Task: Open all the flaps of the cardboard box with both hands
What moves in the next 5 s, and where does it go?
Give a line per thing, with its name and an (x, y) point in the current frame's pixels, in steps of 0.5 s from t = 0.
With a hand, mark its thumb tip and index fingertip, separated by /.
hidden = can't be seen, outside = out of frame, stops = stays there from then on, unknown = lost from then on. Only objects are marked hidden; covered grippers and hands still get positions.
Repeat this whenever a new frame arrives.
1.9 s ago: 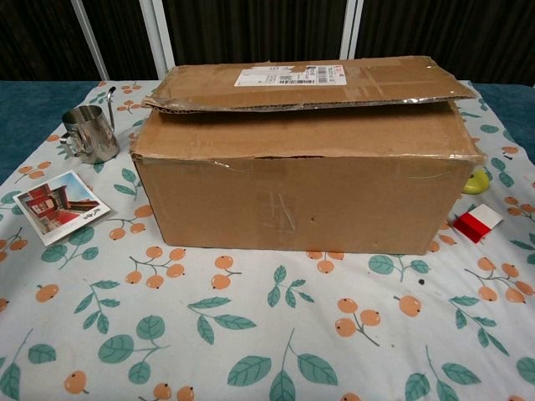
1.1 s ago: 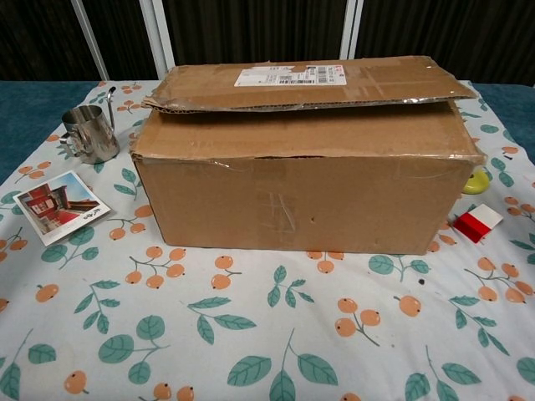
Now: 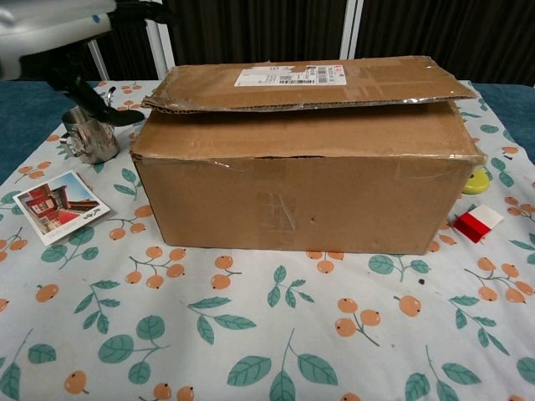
left robot hand: (143, 115)/(178, 20) (206, 82)/(230, 4) (208, 16)/(240, 1) outside outside outside outside outside outside outside outside

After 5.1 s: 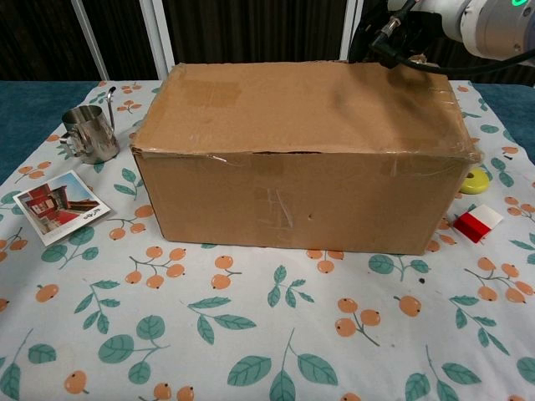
brown cardboard box: (305, 155) (306, 154) (306, 153) (306, 152) (308, 150) (309, 142) (310, 136) (309, 132) (304, 130) (307, 171) (308, 180)
right robot hand: (390, 65)/(353, 65) (390, 71)/(356, 68) (390, 73)/(357, 70) (389, 72)/(362, 70) (387, 56)/(367, 59) (382, 36)/(370, 42) outside outside outside (333, 43)/(303, 23) outside

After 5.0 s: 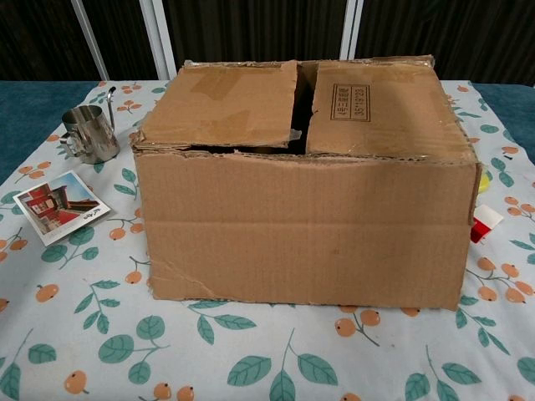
brown cardboard box: (308, 180) (308, 180) (308, 180) (308, 180) (303, 179) (295, 178) (294, 174) (289, 173) (275, 166) (269, 164) (268, 167)
left robot hand: outside outside (155, 49)/(220, 18) (275, 70)/(329, 76) (308, 105)/(333, 132) (297, 96)/(303, 130) (280, 45)/(291, 81) (232, 8)/(252, 39) (188, 0)/(217, 21) outside (2, 8)/(17, 37)

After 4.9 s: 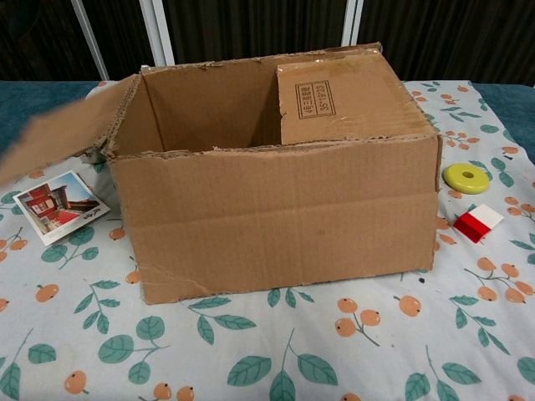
brown cardboard box: (267, 167) (270, 168) (271, 169) (271, 169) (271, 169) (271, 169) (272, 169) (276, 169) (278, 169) (289, 160) (317, 144)
right robot hand: outside outside outside (330, 7)/(284, 3) (239, 67)/(225, 96) (252, 125)/(241, 152) (281, 129)/(273, 149) (306, 114)/(292, 132) (320, 94)/(301, 110) (334, 58)/(313, 77) (360, 28)/(339, 48)

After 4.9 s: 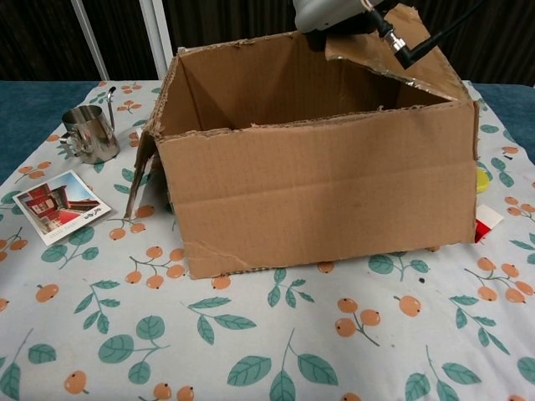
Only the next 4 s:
brown cardboard box: (313, 143) (331, 149) (335, 147) (339, 145) (342, 144) (344, 144) (344, 144) (344, 144) (342, 147)
right robot hand: (355, 28)/(333, 48) (380, 28)/(363, 48) (402, 24)/(380, 40) (415, 22)/(390, 35) outside outside outside outside outside

